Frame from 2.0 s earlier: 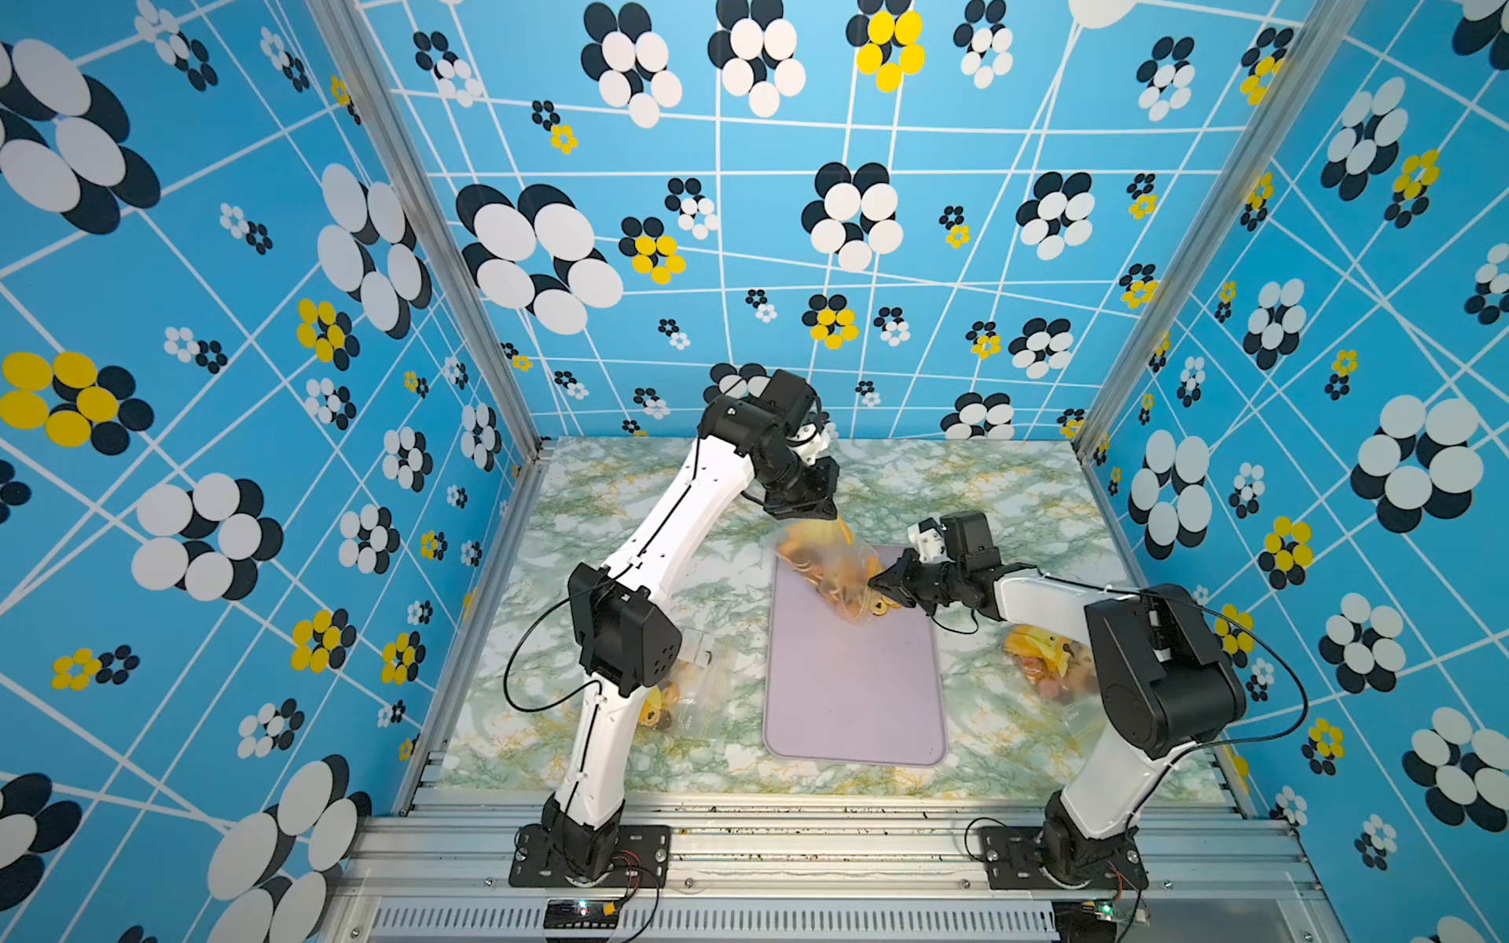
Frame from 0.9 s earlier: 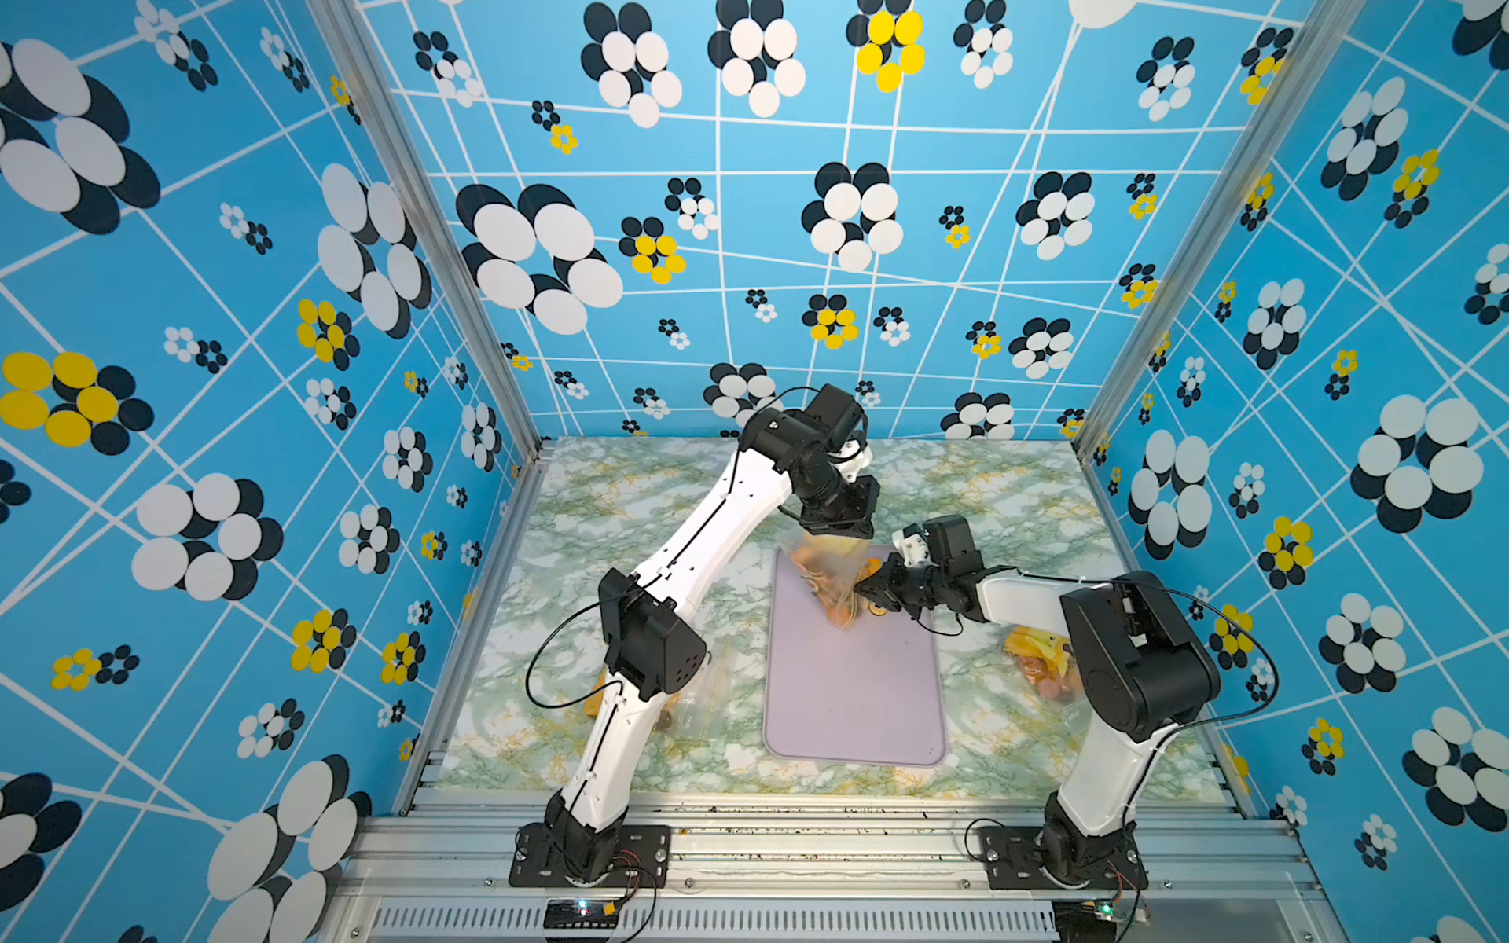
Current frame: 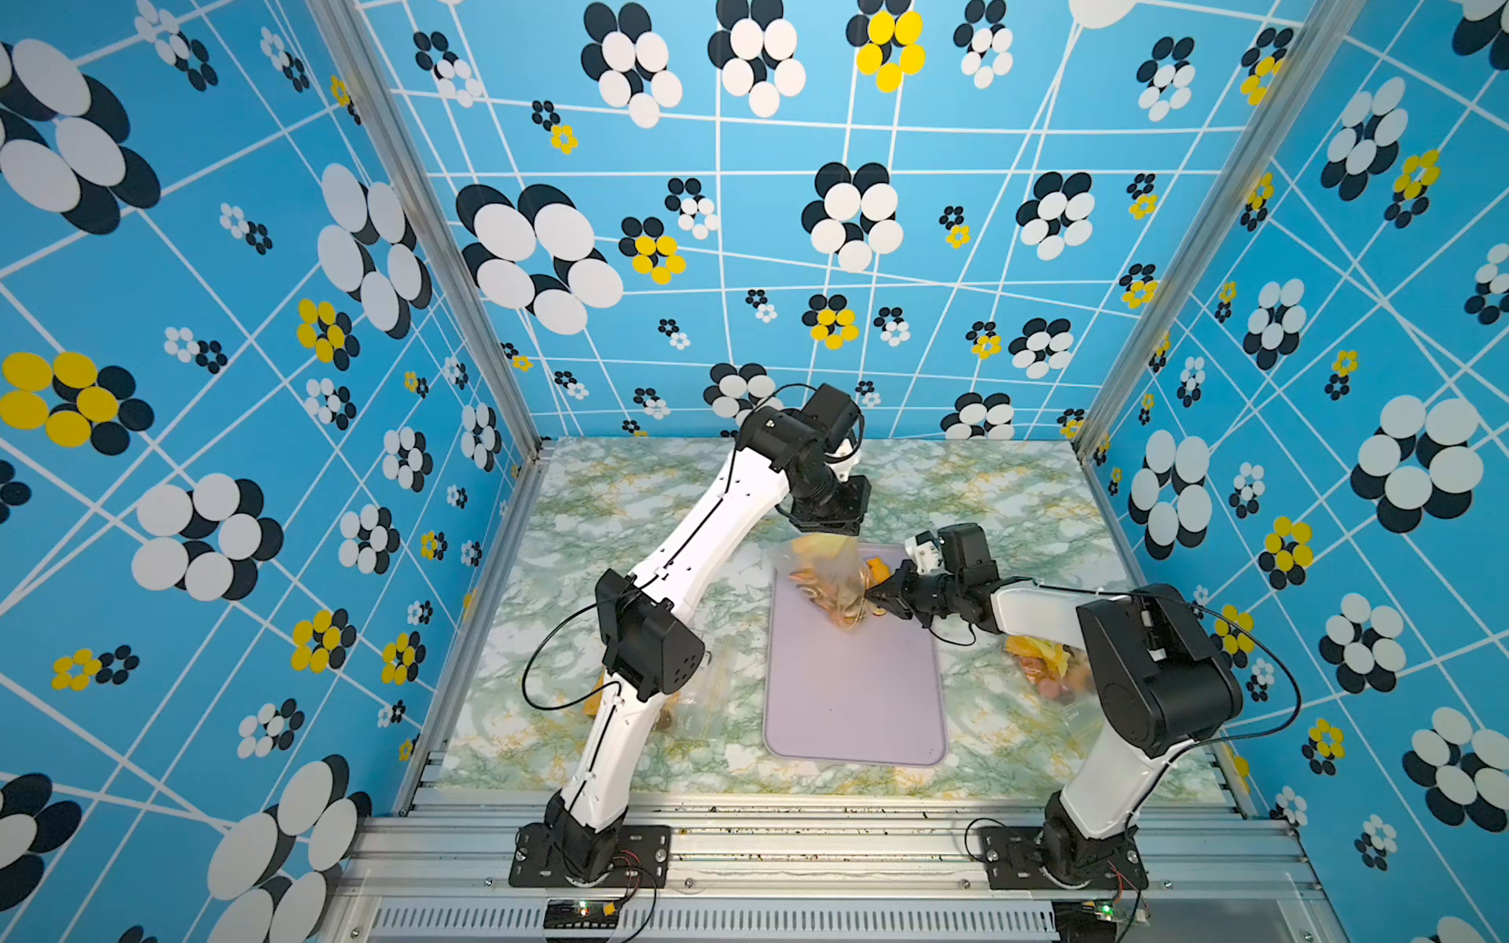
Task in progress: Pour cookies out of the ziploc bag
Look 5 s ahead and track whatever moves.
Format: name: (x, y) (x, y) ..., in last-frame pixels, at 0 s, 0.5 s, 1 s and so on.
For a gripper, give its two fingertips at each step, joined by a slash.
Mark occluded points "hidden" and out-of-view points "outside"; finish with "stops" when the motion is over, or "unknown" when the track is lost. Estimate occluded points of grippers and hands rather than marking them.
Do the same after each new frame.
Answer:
robot's right gripper: (866, 595)/(866, 595) (864, 588)/(865, 590) (862, 587)/(865, 590) (873, 591)/(874, 591) (872, 590)/(872, 591) (864, 583)/(866, 586) (866, 592)/(869, 596) (877, 595)/(881, 600) (882, 589)/(894, 603) (901, 581)/(937, 606) (917, 592)/(958, 617)

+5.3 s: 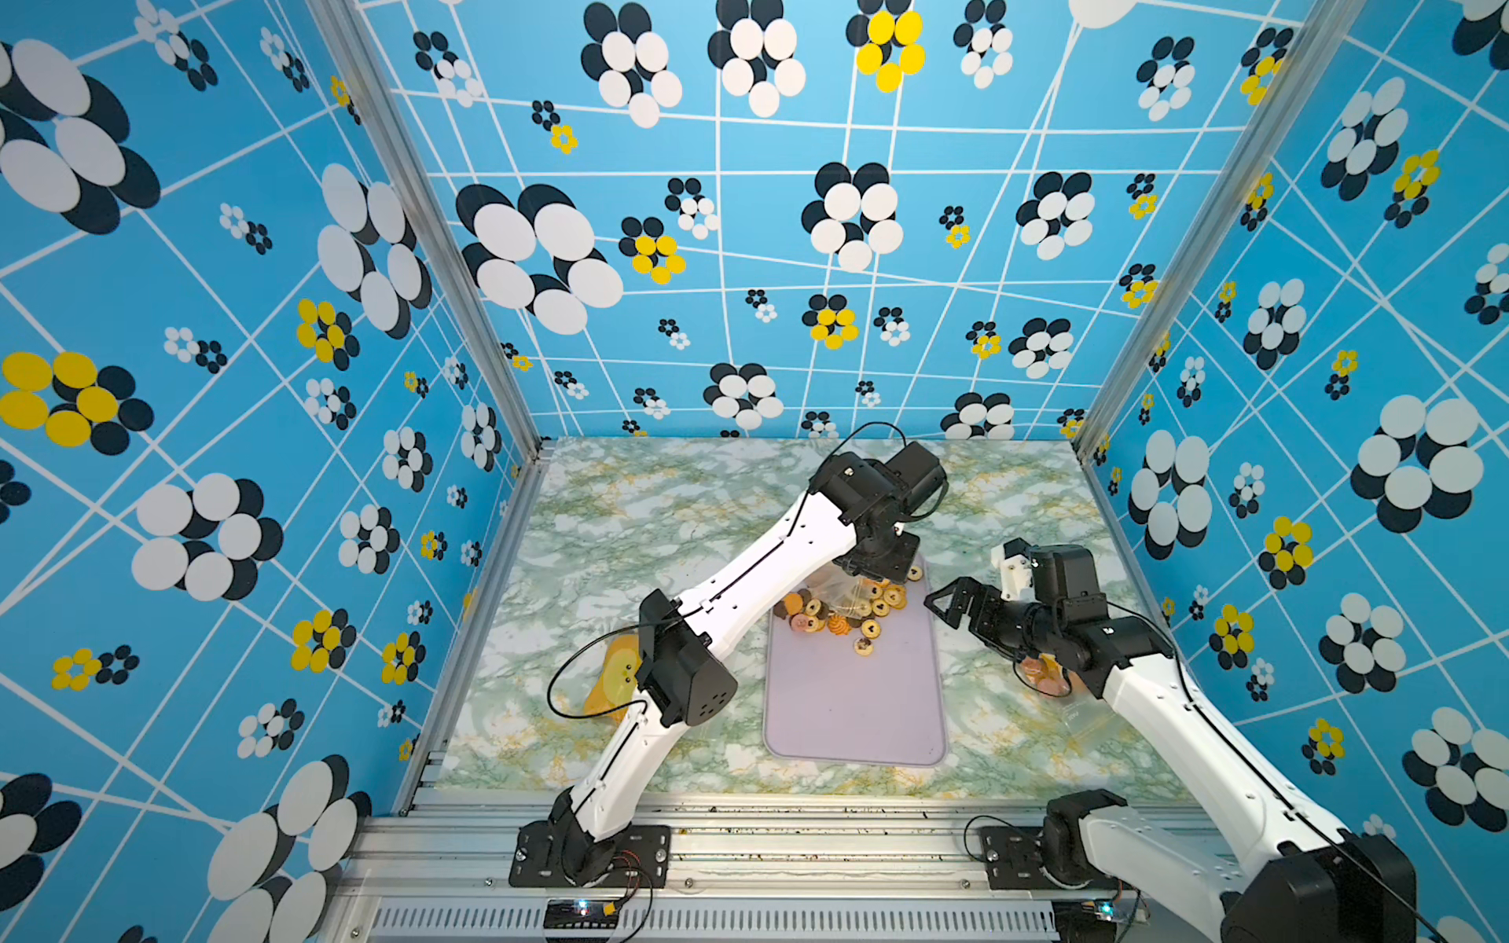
clear ziploc bag with yellow print: (842, 587) (853, 568) (835, 594) (843, 584) (841, 587) (837, 590) (816, 561) (695, 521) (630, 483) (626, 495) (622, 505)
robot's left gripper: (879, 570)/(881, 571) (855, 543)/(857, 544) (859, 567)/(861, 568) (855, 559)/(857, 560) (848, 548)/(849, 549) (859, 563)/(861, 564) (815, 526)/(816, 527) (678, 486)/(680, 486) (618, 443)/(619, 442) (636, 505)/(637, 505) (645, 544)/(645, 543)
robot's right gripper: (927, 602)/(969, 627) (928, 609)/(971, 634) (928, 609)/(971, 634) (926, 611)/(969, 637) (925, 612)/(968, 637) (928, 612)/(970, 637) (927, 612)/(970, 639) (917, 595)/(957, 621) (905, 589)/(942, 615) stops

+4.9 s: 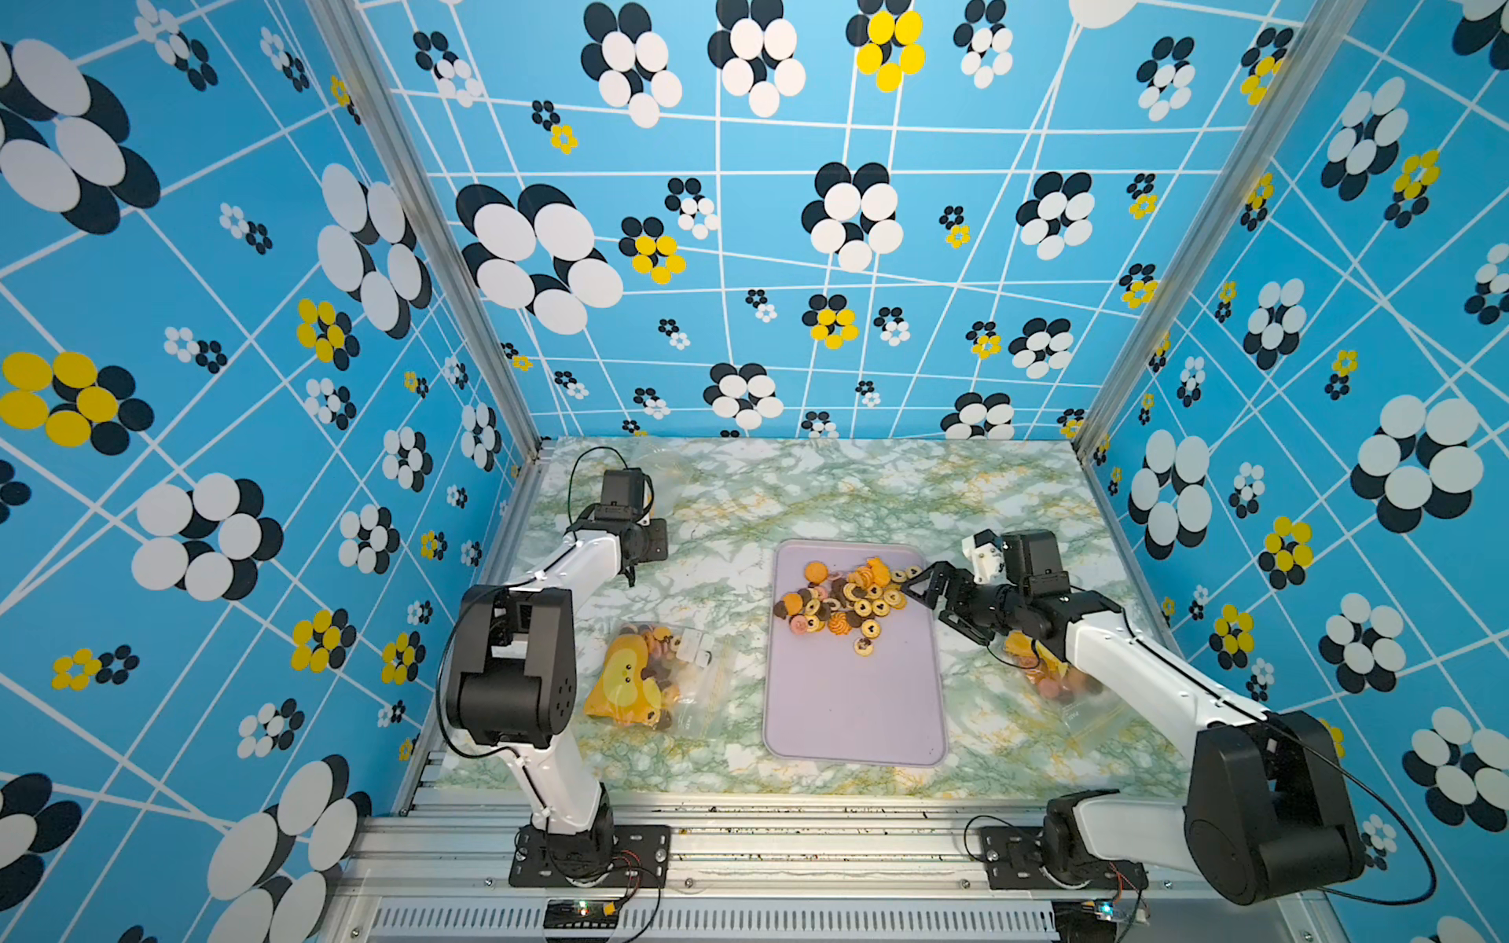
robot's left gripper: (647, 542)/(648, 542) (634, 544)/(638, 544) (608, 549)/(658, 544) (601, 546)/(657, 533) (658, 606)/(714, 599) (693, 654)/(748, 661) (690, 663)/(748, 672) (708, 671)/(743, 679) (710, 671)/(739, 677) (710, 676)/(731, 680) (713, 678)/(727, 680)
robot's right gripper: (903, 587)/(939, 615) (904, 588)/(939, 615) (904, 587)/(939, 615) (900, 587)/(935, 614) (877, 602)/(916, 624) (873, 608)/(912, 629) (867, 615)/(907, 637) stops

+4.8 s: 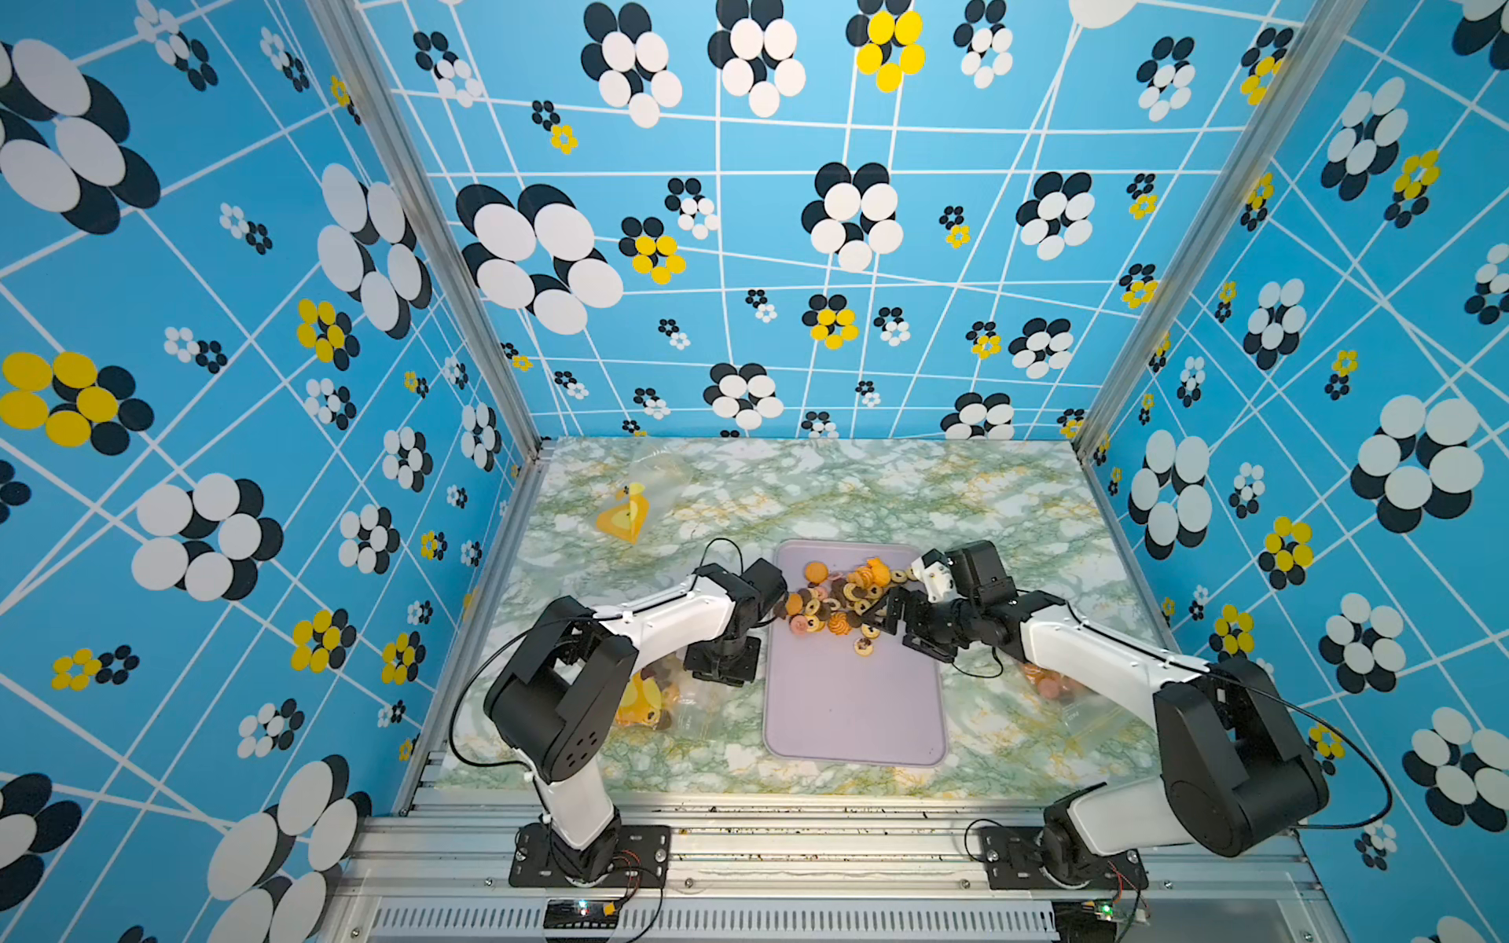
robot's left gripper: (711, 678)/(729, 682) (707, 678)/(731, 682) (708, 677)/(733, 681) (711, 679)/(728, 681) (711, 677)/(727, 679) (715, 679)/(731, 681) (711, 681)/(719, 682) (723, 667)/(736, 669) (723, 673)/(735, 674) (725, 672)/(727, 672) (736, 657)/(738, 657)

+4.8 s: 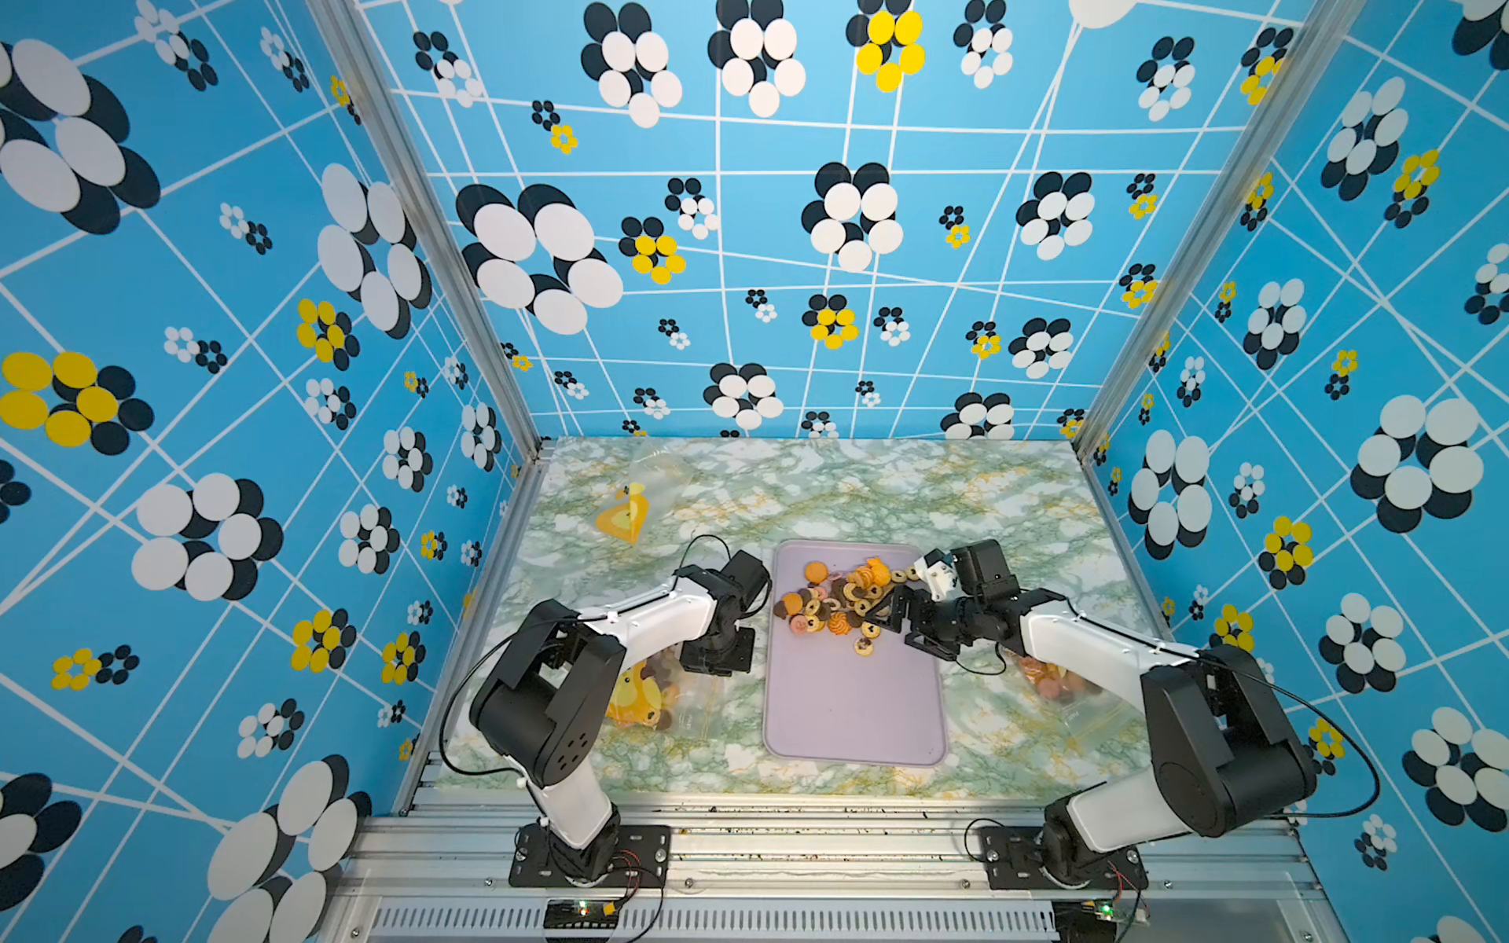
yellow-printed ziploc bag of cookies: (658, 679) (698, 667) (703, 670) (709, 673) stops
robot's left gripper: (724, 670)/(725, 671) (771, 637)/(772, 637) (774, 648)/(801, 648) (782, 674)/(804, 679) (779, 688)/(802, 695) (777, 690)/(801, 697) (767, 689)/(806, 700) (767, 688)/(803, 700) (763, 689)/(796, 701) (771, 691)/(789, 698) (772, 682)/(803, 691)
robot's right gripper: (867, 618)/(905, 640) (865, 618)/(902, 640) (853, 608)/(876, 624) (839, 631)/(852, 641) (848, 632)/(861, 642) (852, 638)/(866, 649) (851, 638)/(867, 650) (860, 645)/(881, 659) (870, 647)/(896, 663) (875, 653)/(891, 663) (861, 660)/(879, 671)

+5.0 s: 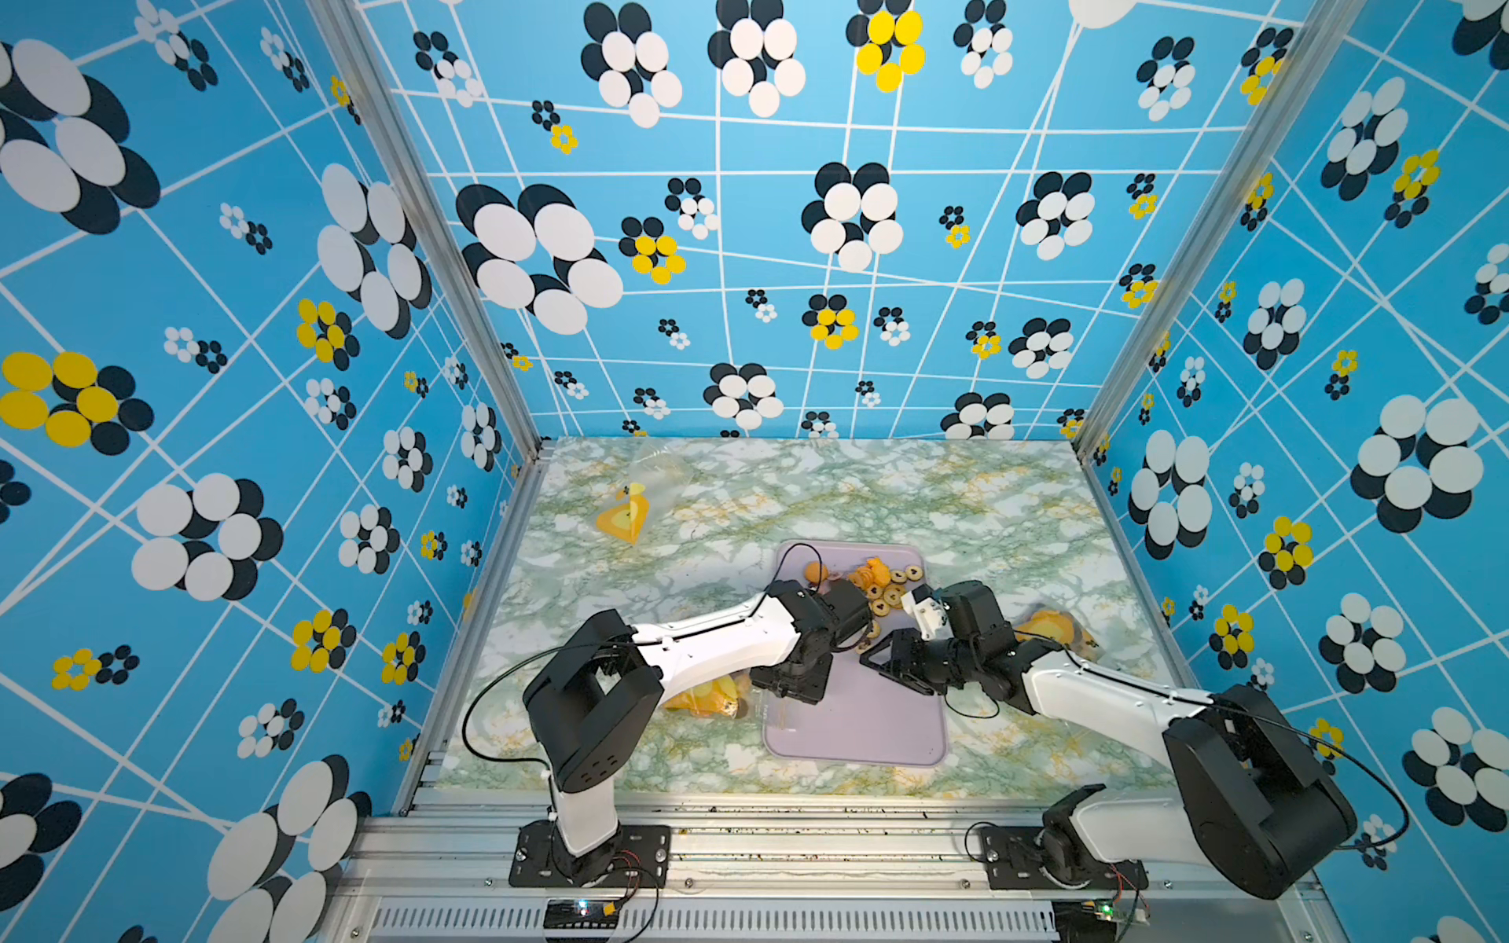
robot's right gripper: (861, 660)/(879, 671) (872, 655)/(891, 665) (877, 654)/(896, 665) (877, 656)/(896, 667) (867, 660)/(882, 668) (825, 661)/(837, 668) (800, 666)/(810, 672) (788, 675)/(797, 680) stops

